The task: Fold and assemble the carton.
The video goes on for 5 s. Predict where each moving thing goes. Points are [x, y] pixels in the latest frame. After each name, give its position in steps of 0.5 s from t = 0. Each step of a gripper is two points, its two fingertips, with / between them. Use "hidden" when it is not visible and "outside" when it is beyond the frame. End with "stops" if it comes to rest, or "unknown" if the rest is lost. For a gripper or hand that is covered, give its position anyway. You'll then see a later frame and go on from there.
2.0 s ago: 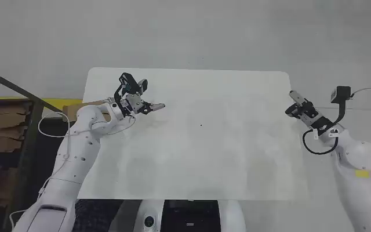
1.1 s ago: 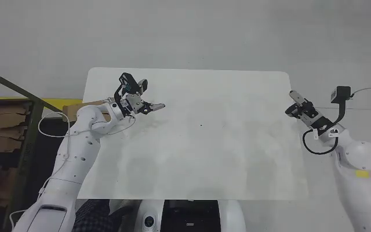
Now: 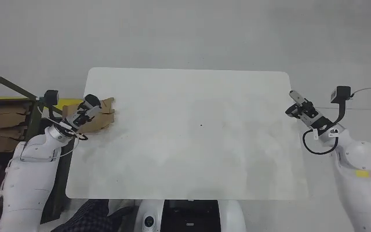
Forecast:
brown cardboard carton: [91, 115] [91, 115] [91, 115] [91, 115] [91, 115] [91, 115] [92, 114] [93, 110] [97, 100] [123, 104] [145, 107]
robot's left gripper: [97, 97]/[100, 108] [94, 99]/[93, 109] [79, 101]/[77, 103] [50, 110]/[35, 101] [50, 117]/[43, 104] [61, 119]/[59, 104] [65, 111]/[64, 106] [61, 100]/[61, 100] [66, 80]/[66, 80] [110, 80]/[110, 80] [123, 81]/[123, 81]

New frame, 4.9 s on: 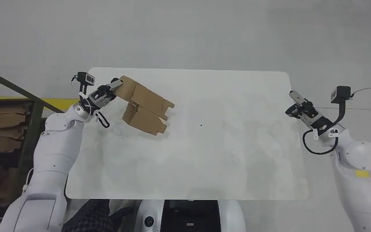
brown cardboard carton: [144, 107] [149, 108] [164, 117] [182, 129] [184, 135] [186, 140] [188, 144] [189, 146] [191, 148] [191, 150] [197, 126]
robot's left gripper: [123, 81]/[123, 81] [126, 81]/[126, 81] [158, 87]/[158, 87] [178, 95]/[178, 95] [181, 98]/[181, 98] [190, 108]/[190, 108] [193, 110]/[193, 110] [195, 112]/[196, 112] [199, 114]/[199, 114] [199, 111]/[200, 108] [178, 99]/[171, 83]
robot's right gripper: [292, 92]/[289, 104] [291, 92]/[287, 105] [257, 116]/[251, 120] [231, 122]/[230, 125] [226, 122]/[226, 124] [209, 130]/[207, 128] [205, 128]/[203, 129] [201, 127]/[200, 129] [200, 127]/[199, 129] [199, 131]/[199, 131] [213, 110]/[213, 110]

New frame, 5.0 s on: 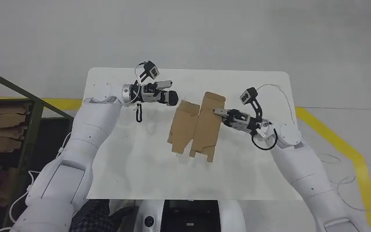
brown cardboard carton: [197, 126] [201, 116] [205, 113] [207, 110] [201, 120] [197, 126] [194, 130] [194, 131] [195, 131] [202, 128] [208, 120]
robot's left gripper: [178, 99]/[171, 83] [182, 110]/[176, 92] [187, 111]/[184, 96] [192, 103]/[192, 103] [187, 112]/[187, 112] [184, 114]/[184, 114] [183, 120]/[183, 120] [184, 120]/[184, 120] [180, 114]/[180, 104] [173, 116]/[166, 97] [176, 117]/[169, 98]
robot's right gripper: [213, 110]/[213, 110] [221, 106]/[221, 106] [225, 105]/[224, 105] [225, 104]/[225, 105] [237, 108]/[225, 120] [238, 117]/[230, 126] [229, 122]/[223, 129] [220, 127]/[219, 128] [220, 128]/[220, 128] [227, 124]/[226, 124] [233, 119]/[233, 119]

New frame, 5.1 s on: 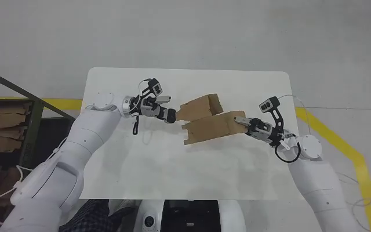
brown cardboard carton: [209, 119] [209, 118] [208, 117] [207, 119] [205, 118] [206, 117] [204, 117] [197, 124] [198, 130] stops
robot's left gripper: [176, 118]/[169, 98] [180, 118]/[172, 97] [181, 114]/[171, 94] [182, 113]/[172, 92] [185, 109]/[181, 97] [186, 105]/[185, 102] [185, 103]/[185, 103] [187, 109]/[187, 109] [190, 116]/[190, 116] [192, 120]/[192, 120] [190, 115]/[190, 115]
robot's right gripper: [234, 118]/[234, 118] [234, 117]/[234, 117] [232, 118]/[232, 118] [230, 120]/[230, 120] [229, 120]/[229, 120] [230, 119]/[230, 119] [237, 115]/[229, 120] [256, 110]/[239, 121] [245, 115]/[227, 125] [235, 117]/[220, 126] [237, 116]/[222, 124]

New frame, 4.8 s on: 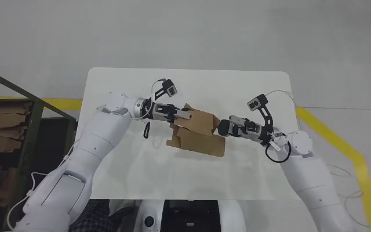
brown cardboard carton: [197, 132] [196, 131] [196, 131] [197, 132] [198, 132] [200, 132] stops
robot's left gripper: [192, 117]/[192, 117] [189, 115]/[189, 114] [189, 116]/[189, 115] [190, 117]/[190, 117] [189, 116]/[189, 116] [191, 117]/[191, 117] [192, 118]/[191, 118] [187, 119]/[179, 106] [185, 118]/[174, 102] [180, 121]/[169, 105] [181, 121]/[168, 105]
robot's right gripper: [232, 118]/[218, 126] [231, 119]/[218, 127] [229, 120]/[216, 126] [225, 120]/[213, 127] [217, 119]/[207, 128] [212, 118]/[207, 124] [208, 123]/[208, 123] [208, 121]/[208, 121] [207, 120]/[207, 120] [205, 122]/[205, 123] [202, 123]/[202, 123]

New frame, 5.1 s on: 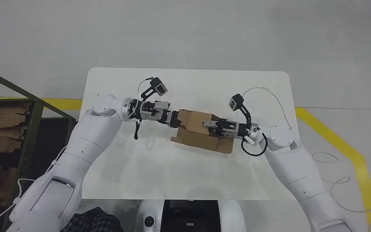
brown cardboard carton: [202, 131] [200, 133] [197, 135] [202, 129] [197, 136] [190, 144] [198, 133] [205, 121] [209, 115] [212, 109] [210, 104]
robot's left gripper: [181, 121]/[168, 105] [188, 122]/[177, 106] [191, 122]/[184, 106] [184, 116]/[174, 100] [182, 114]/[172, 98] [185, 117]/[177, 100] [183, 114]/[173, 96] [186, 118]/[178, 101] [189, 120]/[182, 103] [191, 120]/[185, 102] [192, 119]/[186, 101]
robot's right gripper: [203, 123]/[203, 123] [200, 124]/[200, 125] [196, 127]/[196, 127] [203, 121]/[203, 121] [197, 130]/[197, 130] [191, 135]/[191, 135] [201, 123]/[201, 123] [208, 112]/[208, 112] [211, 105]/[211, 105] [213, 100]/[213, 100] [208, 104]/[208, 104]

